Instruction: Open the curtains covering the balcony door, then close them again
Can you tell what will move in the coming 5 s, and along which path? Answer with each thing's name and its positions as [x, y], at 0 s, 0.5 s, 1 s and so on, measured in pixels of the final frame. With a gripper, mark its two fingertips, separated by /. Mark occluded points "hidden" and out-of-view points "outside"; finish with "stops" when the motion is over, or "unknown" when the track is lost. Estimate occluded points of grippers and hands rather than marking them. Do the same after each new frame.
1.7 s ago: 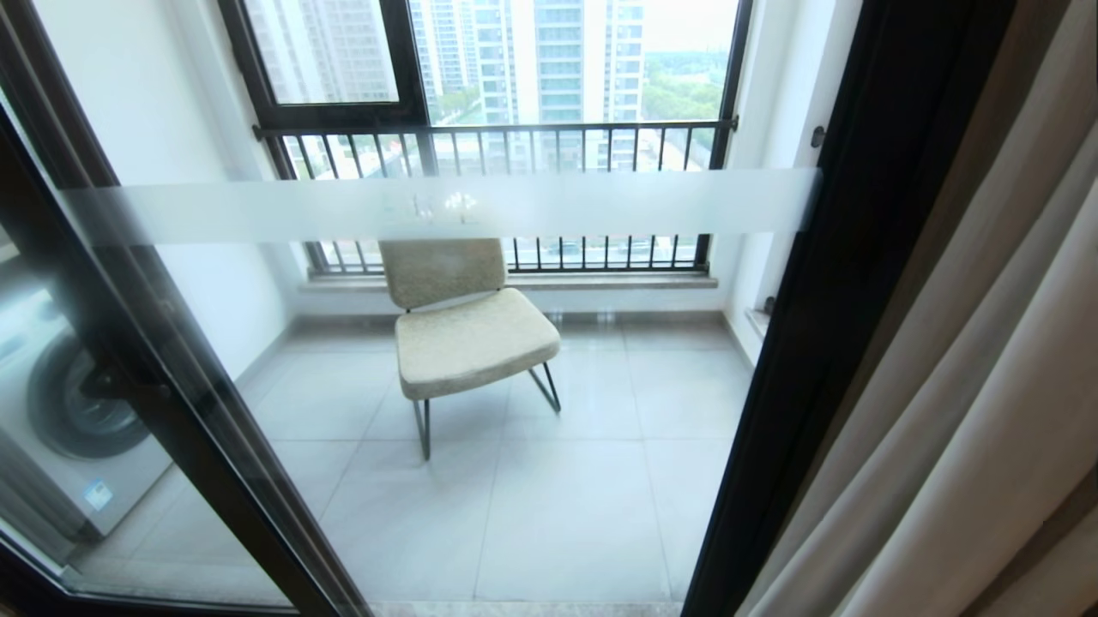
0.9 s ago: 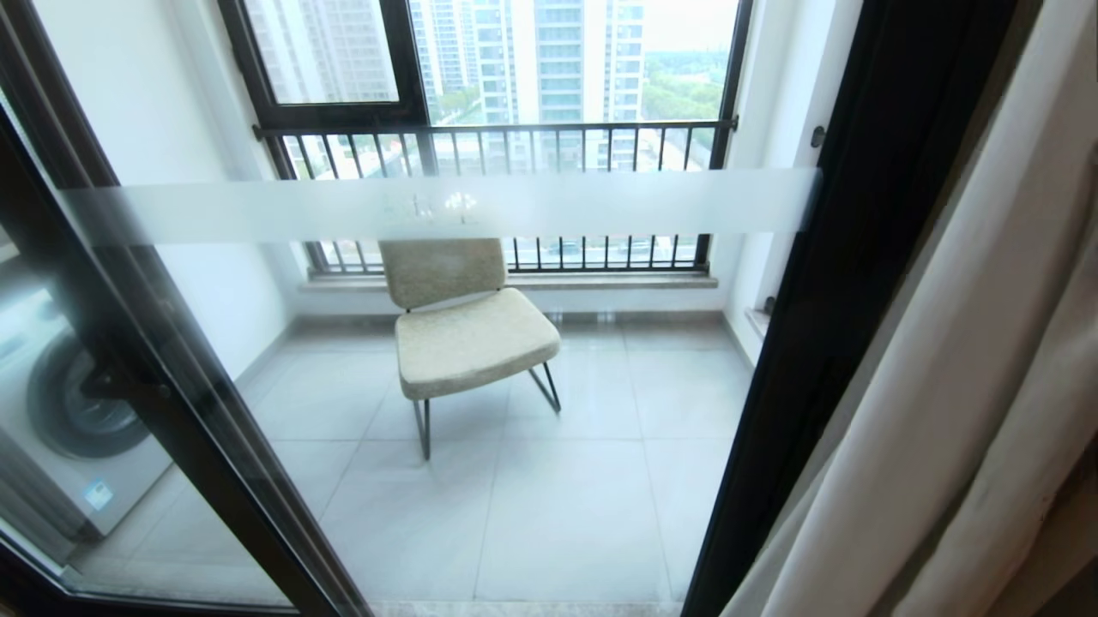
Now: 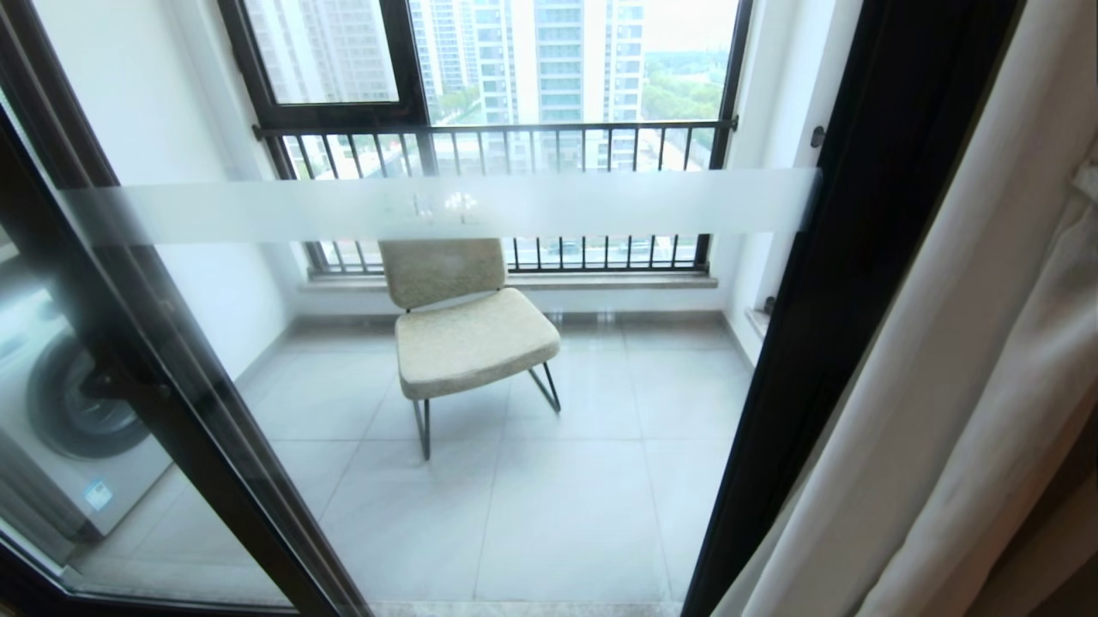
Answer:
beige curtain: [973, 381] [973, 382] [973, 382] [973, 382] [974, 383] [979, 391] [999, 428] [1000, 448] [989, 446] [975, 430] [968, 415]
right gripper: [1074, 183]/[1083, 171] [1074, 195]/[1083, 183] [1068, 197]/[1078, 184] [1064, 199]/[1074, 185] [1066, 200]/[1076, 186] [1067, 199]/[1077, 186] [1067, 191]/[1077, 178] [1064, 190]/[1075, 177] [1064, 193]/[1074, 180] [1044, 184]/[1054, 171] [1025, 171]/[1035, 157]

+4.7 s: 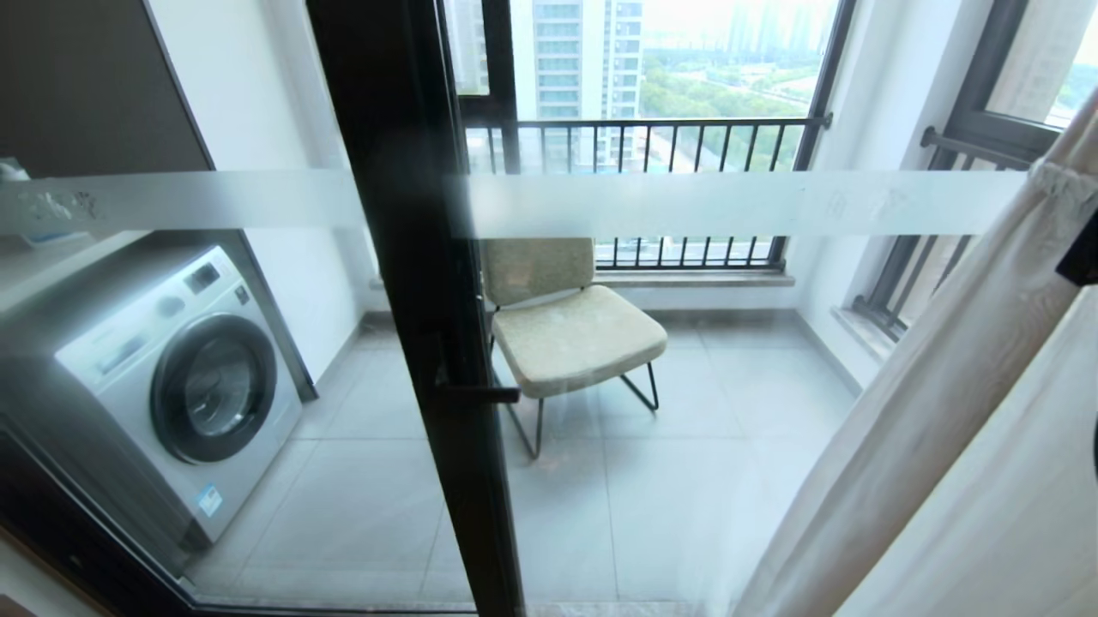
beige curtain: [971, 423] [966, 410] [963, 404] [961, 400] [959, 398] [959, 398] [958, 397] [954, 396] [952, 398] [948, 389] [933, 362]
right gripper: [1035, 180]/[1045, 166] [1020, 166]/[1031, 152] [1015, 157]/[1025, 143] [1013, 151]/[1023, 137] [1010, 150]/[1020, 136] [1009, 151]/[1019, 137] [1008, 150]/[1018, 136] [1004, 148]/[1014, 134] [1007, 144]/[1017, 130] [994, 138]/[1004, 125] [952, 130]/[963, 117]

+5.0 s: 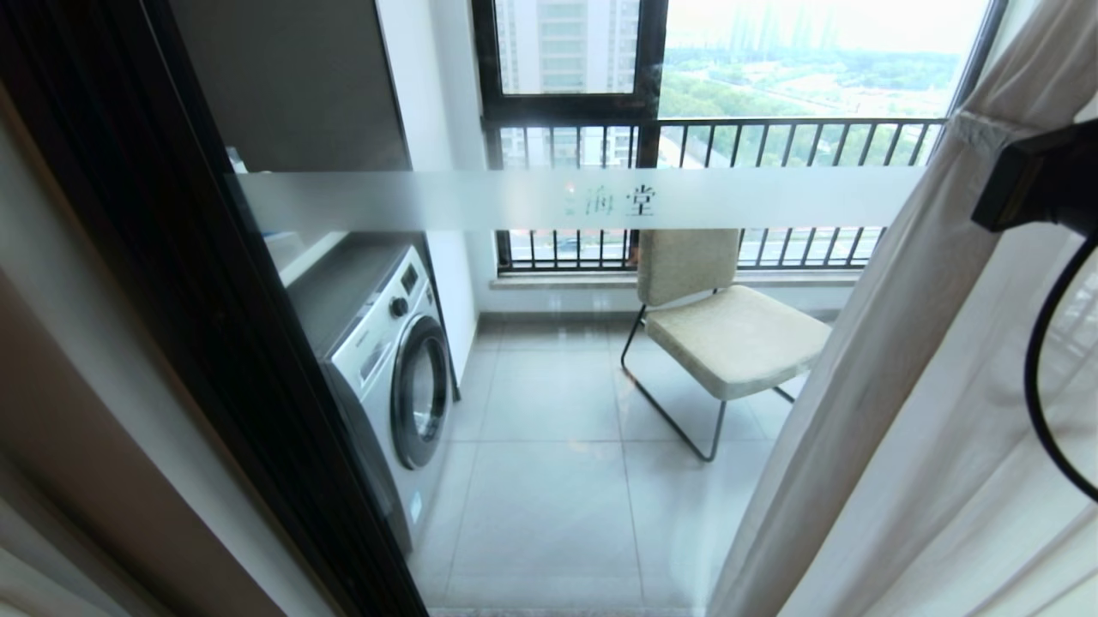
beige curtain: [933, 362] [914, 336] [897, 327] [880, 319] [884, 323] [907, 348] [925, 377] [928, 377] [938, 362] [973, 389] [995, 420]
right gripper: [952, 130]/[963, 117] [878, 133]/[888, 118] [816, 146]/[825, 131] [754, 160]/[762, 145] [764, 160]/[773, 144] [859, 134]/[869, 120] [934, 115]/[944, 101] [951, 119]/[962, 106] [930, 130]/[940, 117] [951, 150]/[960, 136] [1004, 192]/[1014, 178]

